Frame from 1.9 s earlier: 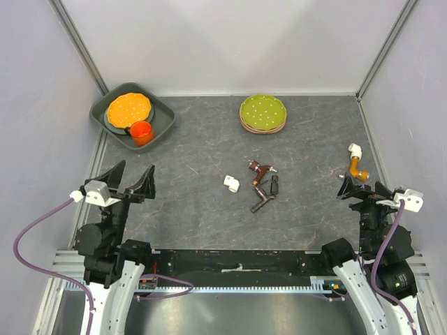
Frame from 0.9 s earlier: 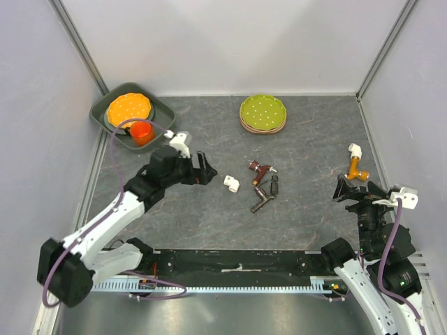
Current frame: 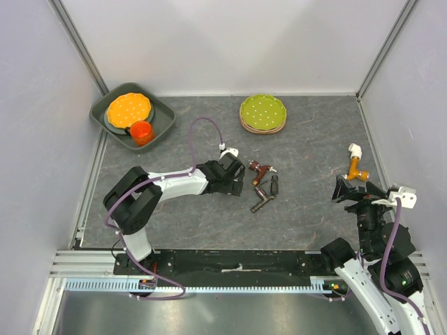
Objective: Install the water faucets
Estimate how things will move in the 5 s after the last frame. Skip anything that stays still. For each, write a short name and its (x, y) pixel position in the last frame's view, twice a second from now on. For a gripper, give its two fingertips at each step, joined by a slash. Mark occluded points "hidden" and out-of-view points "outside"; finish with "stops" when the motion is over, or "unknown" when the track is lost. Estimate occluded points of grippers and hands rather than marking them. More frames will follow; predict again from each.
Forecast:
white plastic elbow fitting: hidden (221, 177) (225, 175) hidden hidden (217, 151) (208, 167) (192, 180) (185, 179) (185, 179) (194, 181)
robot's left gripper: (217, 185)/(237, 190) (193, 186)/(214, 187) (208, 186)/(229, 188) (211, 183)/(228, 184) (214, 182)/(224, 182) (213, 161)/(224, 165) (204, 174)/(212, 182) (189, 178)/(197, 187) (181, 177)/(190, 185) (181, 178)/(191, 186) (189, 179)/(198, 188)
robot's right gripper: (339, 175)/(367, 180) (339, 175)/(366, 180) (339, 175)/(366, 180) (337, 175)/(365, 180) (338, 175)/(365, 180) (335, 174)/(362, 177) (275, 178)/(297, 173) (268, 197)/(284, 200) (257, 200)/(269, 205) (260, 196)/(266, 199) (268, 195)/(268, 195)

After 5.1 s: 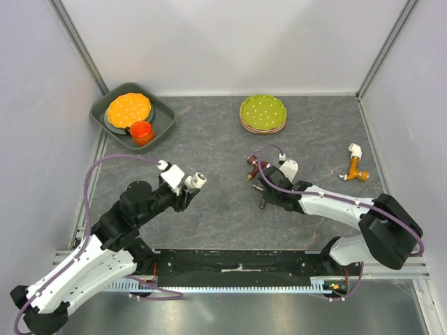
white plastic elbow fitting: (196, 181) (197, 181) (194, 179) (216, 184) (236, 179) (236, 177) (236, 177) (235, 179) (236, 180) (238, 179) (240, 179)
dark metal lever faucet: (263, 193) (260, 195) (256, 193) (266, 146) (269, 141) (257, 149) (249, 156) (246, 159) (246, 160) (249, 158) (251, 158)
robot's left gripper: (190, 180)/(199, 188) (191, 180)/(200, 188) (190, 177)/(199, 186) (210, 182)/(217, 192) (235, 176)/(239, 187) (236, 174)/(240, 184) (236, 174)/(240, 184) (236, 177)/(239, 187) (236, 178)/(238, 188) (239, 177)/(241, 187) (242, 176)/(246, 186)
robot's right gripper: (268, 195)/(268, 195) (262, 198)/(268, 199) (261, 195)/(261, 195) (266, 156)/(266, 156) (271, 144)/(271, 144) (255, 151)/(255, 151) (247, 157)/(247, 157) (243, 161)/(243, 161) (243, 161)/(243, 161) (246, 160)/(246, 160) (249, 158)/(249, 158)

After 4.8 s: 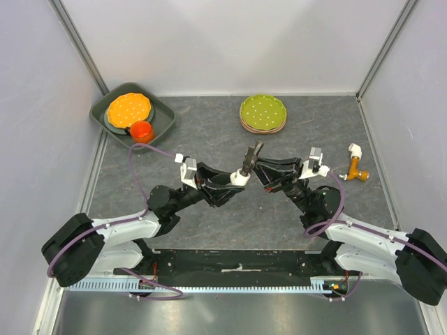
white plastic elbow fitting: (240, 179) (241, 179) (243, 180) (245, 180) (247, 181) (246, 182) (240, 185) (236, 188) (235, 189) (236, 186) (239, 183)
dark metal lever faucet: (251, 158) (252, 158) (253, 159) (255, 160) (262, 160) (259, 161) (252, 168) (245, 175) (243, 174) (246, 170) (252, 167)
robot's left gripper: (241, 176)/(244, 186) (246, 177)/(250, 187) (246, 176)/(251, 187) (245, 174)/(254, 184) (245, 176)/(255, 185) (244, 176)/(254, 185) (238, 178)/(247, 186) (236, 183)/(244, 193) (236, 185)/(244, 194) (234, 180)/(243, 189) (236, 178)/(245, 186)
robot's right gripper: (248, 158)/(248, 158) (248, 159)/(248, 159) (249, 161)/(249, 161) (255, 160)/(255, 160) (260, 162)/(260, 162) (258, 163)/(258, 163) (245, 173)/(250, 171) (236, 181)/(244, 178) (242, 179)/(242, 179) (244, 174)/(244, 174) (249, 173)/(249, 173)

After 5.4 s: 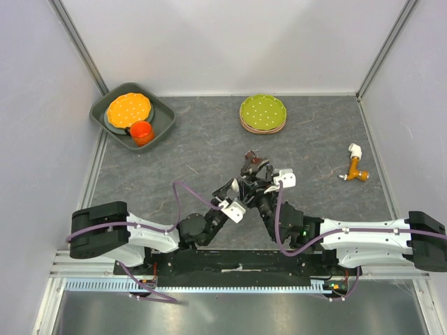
white plastic elbow fitting: (238, 185) (230, 183) (229, 186) (230, 190) (232, 192) (234, 191) (236, 186) (239, 181) (236, 178) (228, 174) (226, 181)
dark metal lever faucet: (252, 169) (236, 164) (231, 164) (232, 168) (234, 170) (234, 168) (236, 164) (243, 160) (241, 159) (229, 155) (231, 162)
robot's left gripper: (236, 180)/(246, 188) (229, 180)/(238, 188) (228, 181)/(236, 190) (232, 186)/(238, 197) (235, 187)/(240, 199) (236, 186)/(241, 198) (236, 180)/(244, 190) (239, 174)/(250, 182) (235, 174)/(246, 182) (225, 169)/(235, 177) (225, 180)/(232, 189)
robot's right gripper: (239, 178)/(250, 176) (234, 180)/(250, 174) (241, 179)/(254, 166) (232, 191)/(237, 174) (230, 186)/(234, 172) (232, 180)/(233, 176) (230, 173)/(233, 169) (238, 164)/(242, 161) (240, 165)/(245, 164) (230, 184)/(248, 172) (244, 176)/(263, 158)

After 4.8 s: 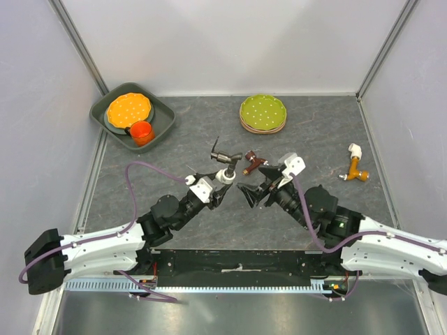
white plastic elbow fitting: (225, 177) (227, 185) (227, 188) (226, 189) (224, 188) (224, 191) (221, 189) (219, 185) (219, 185) (219, 182) (218, 177)
dark metal lever faucet: (227, 158) (235, 167) (240, 170) (241, 170) (242, 172) (245, 179) (247, 180) (247, 177) (247, 177) stops
robot's left gripper: (223, 172)/(232, 181) (224, 183)/(231, 193) (221, 183)/(228, 194) (222, 183)/(228, 194) (216, 181)/(224, 195) (196, 165)/(214, 179) (193, 166)/(214, 165) (206, 175)/(222, 172) (215, 177)/(219, 176) (213, 172)/(218, 172) (213, 161)/(220, 163)
robot's right gripper: (238, 183)/(258, 168) (241, 176)/(259, 158) (239, 179)/(251, 167) (238, 177)/(241, 173) (237, 178)/(241, 174) (240, 187)/(244, 183) (238, 184)/(241, 180) (238, 180)/(241, 177) (237, 180)/(241, 177) (238, 177)/(242, 174) (243, 170)/(244, 171)

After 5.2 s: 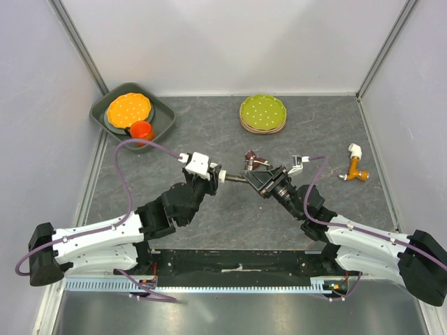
white plastic elbow fitting: (218, 175) (224, 175) (226, 173) (223, 175) (225, 174) (228, 171) (228, 171) (226, 168) (226, 169) (230, 169) (231, 169)
dark metal lever faucet: (248, 173) (251, 174) (253, 174) (251, 172) (253, 169) (256, 166) (256, 165) (255, 163) (254, 165) (258, 165) (260, 162)
robot's left gripper: (213, 162)/(220, 165) (209, 161)/(226, 168) (202, 150)/(221, 151) (217, 167)/(231, 165) (222, 169)/(234, 166) (224, 170)/(232, 169) (224, 171)/(230, 170) (221, 166)/(229, 167) (218, 166)/(227, 171) (215, 163)/(231, 174) (210, 147)/(226, 155)
robot's right gripper: (243, 171)/(244, 173) (245, 171)/(247, 173) (248, 172)/(252, 172) (243, 173)/(247, 171) (247, 169)/(251, 167) (250, 166)/(254, 164) (249, 166)/(253, 163) (251, 160)/(254, 160) (249, 161)/(250, 164) (254, 162)/(254, 165) (256, 159)/(258, 159)

